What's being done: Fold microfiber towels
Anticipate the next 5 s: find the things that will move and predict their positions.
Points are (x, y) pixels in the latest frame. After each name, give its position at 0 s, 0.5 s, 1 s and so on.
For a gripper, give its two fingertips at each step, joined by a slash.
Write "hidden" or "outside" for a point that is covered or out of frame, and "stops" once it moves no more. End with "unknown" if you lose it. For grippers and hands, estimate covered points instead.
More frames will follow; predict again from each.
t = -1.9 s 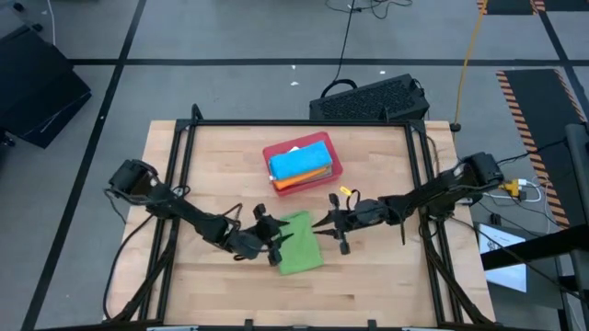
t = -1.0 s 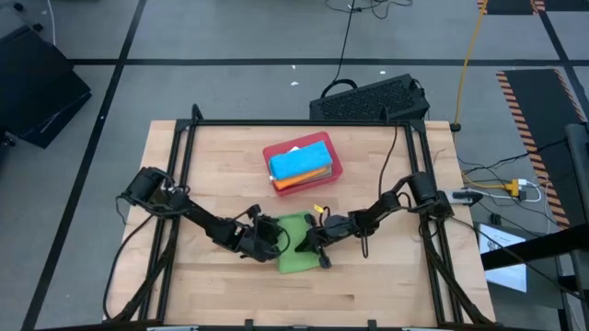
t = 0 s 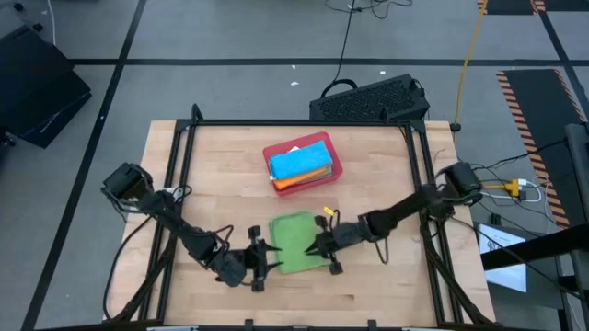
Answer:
robot's left gripper: (283, 249)/(284, 261) (290, 264)/(290, 279) (288, 262)/(288, 278) (286, 262)/(287, 271) (287, 266)/(287, 268) (288, 275)/(288, 276) (285, 260)/(285, 260) (282, 247)/(283, 248) (275, 237)/(276, 240) (272, 233)/(274, 237) (269, 226)/(274, 236)
robot's right gripper: (305, 255)/(304, 253) (323, 270)/(320, 260) (323, 273)/(318, 260) (318, 269)/(313, 257) (316, 263)/(315, 261) (316, 271)/(315, 270) (308, 251)/(308, 250) (303, 233)/(303, 232) (302, 226)/(302, 219) (299, 234)/(299, 232) (293, 229)/(293, 229)

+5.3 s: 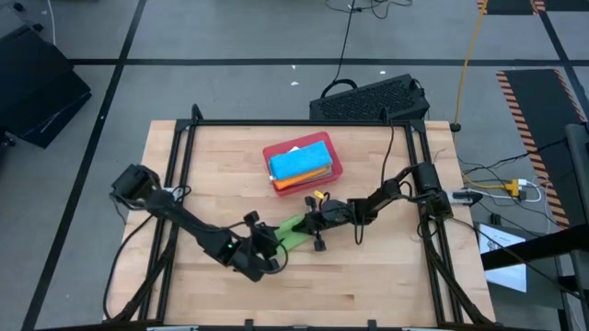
green microfiber towel: (288, 235) (290, 236) (292, 237) (294, 238) (293, 240) (293, 242) (292, 244) (291, 245) (291, 246) (292, 244) (295, 216)
robot's left gripper: (280, 227)/(284, 238) (270, 227)/(275, 237) (271, 232)/(275, 241) (277, 239)/(278, 240) (284, 243)/(284, 244) (285, 247)/(285, 247) (286, 246)/(286, 250) (279, 246)/(286, 264) (286, 244)/(293, 264) (291, 256)/(291, 257) (287, 213)/(287, 213)
robot's right gripper: (292, 229)/(292, 229) (292, 231)/(292, 231) (292, 231)/(292, 231) (300, 224)/(300, 221) (307, 226)/(303, 213) (306, 237)/(301, 227) (303, 240)/(303, 239) (308, 246)/(308, 245) (307, 245)/(307, 245) (306, 240)/(306, 240) (308, 206)/(308, 206)

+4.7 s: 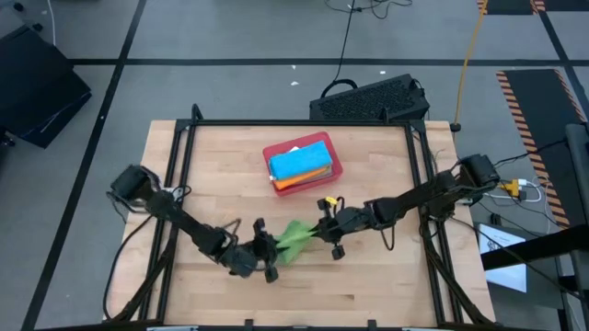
green microfiber towel: (293, 242) (297, 198) (298, 156) (291, 136) (291, 140) (292, 138) (294, 150) (297, 154) (299, 157) stops
robot's left gripper: (292, 245)/(292, 246) (288, 190)/(288, 191) (286, 143)/(287, 144) (277, 121)/(278, 122) (276, 123)/(277, 124) (281, 126)/(281, 126) (284, 144)/(285, 145) (288, 158)/(288, 159) (291, 169)/(291, 170) (289, 165)/(289, 166) (286, 162)/(287, 163)
robot's right gripper: (306, 234)/(306, 234) (311, 187)/(311, 187) (312, 139)/(312, 139) (303, 121)/(303, 121) (303, 126)/(303, 126) (305, 123)/(305, 123) (309, 146)/(309, 145) (315, 161)/(315, 161) (319, 169)/(319, 169) (320, 170)/(320, 170) (316, 165)/(316, 165)

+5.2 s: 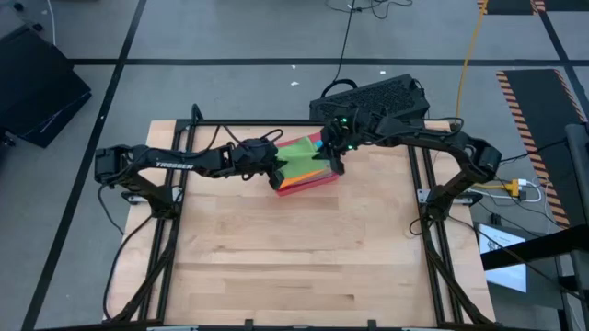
robot's left gripper: (286, 161)/(286, 161) (283, 155)/(284, 157) (281, 153)/(284, 157) (276, 150)/(283, 157) (277, 148)/(284, 156) (281, 140)/(288, 150) (295, 154)/(296, 155) (291, 163)/(291, 163) (287, 165)/(287, 166) (286, 150)/(286, 150) (285, 157)/(285, 157)
robot's right gripper: (313, 158)/(313, 158) (308, 151)/(308, 151) (309, 148)/(310, 140) (299, 154)/(298, 146) (295, 155)/(295, 155) stops

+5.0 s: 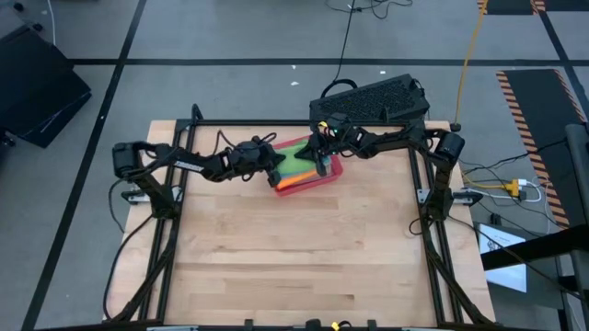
robot's left gripper: (285, 157)/(285, 157) (286, 160)/(286, 160) (286, 159)/(286, 160) (294, 165)/(294, 165) (295, 169)/(295, 169) (295, 168)/(296, 168) (295, 170)/(295, 170) (296, 168)/(296, 169) (291, 160)/(291, 161) (289, 167)/(290, 168) (291, 165)/(292, 166)

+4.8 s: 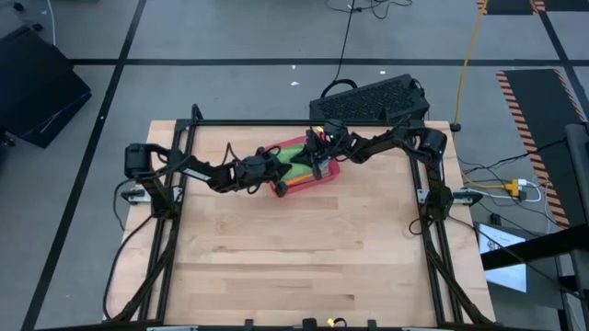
robot's left gripper: (291, 167)/(291, 167) (293, 163)/(293, 164) (283, 170)/(284, 171) (269, 180)/(269, 181) (273, 186)/(274, 187) (265, 185)/(266, 186) (259, 193)/(260, 194) (254, 194)/(254, 195) stops
robot's right gripper: (293, 161)/(293, 161) (294, 155)/(294, 155) (307, 160)/(307, 160) (332, 172)/(332, 172) (348, 187)/(348, 187) (352, 188)/(352, 188) (355, 189)/(355, 189) (356, 189)/(356, 189) (360, 190)/(360, 190) (366, 191)/(366, 191) (369, 189)/(369, 189)

